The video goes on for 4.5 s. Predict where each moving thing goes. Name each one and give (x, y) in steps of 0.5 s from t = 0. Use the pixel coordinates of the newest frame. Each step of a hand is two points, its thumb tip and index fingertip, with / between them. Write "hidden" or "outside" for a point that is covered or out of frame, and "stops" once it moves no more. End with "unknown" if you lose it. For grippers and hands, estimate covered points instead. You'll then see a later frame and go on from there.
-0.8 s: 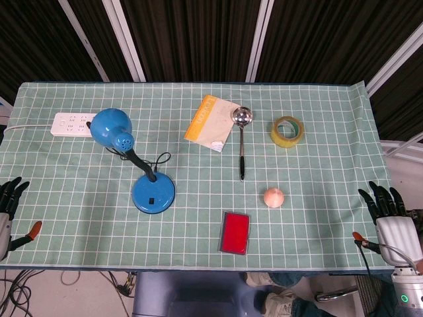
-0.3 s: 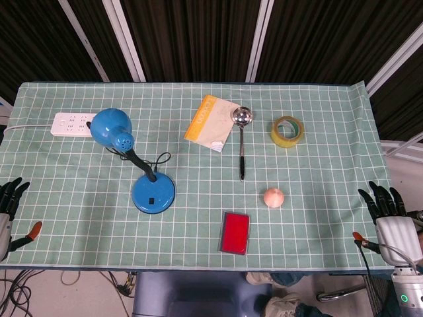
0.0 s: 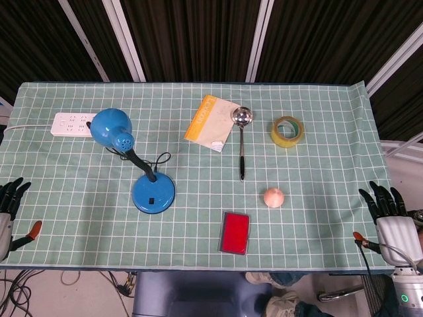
left robot hand: (40, 222)/(30, 183) (42, 214)/(44, 182) (87, 211)/(101, 186) (124, 217)/(139, 199) (131, 218)/(145, 201) (135, 218)/(149, 201) (138, 218)/(152, 201) (138, 220)/(153, 201) (128, 209)/(136, 187) (71, 219)/(68, 186)

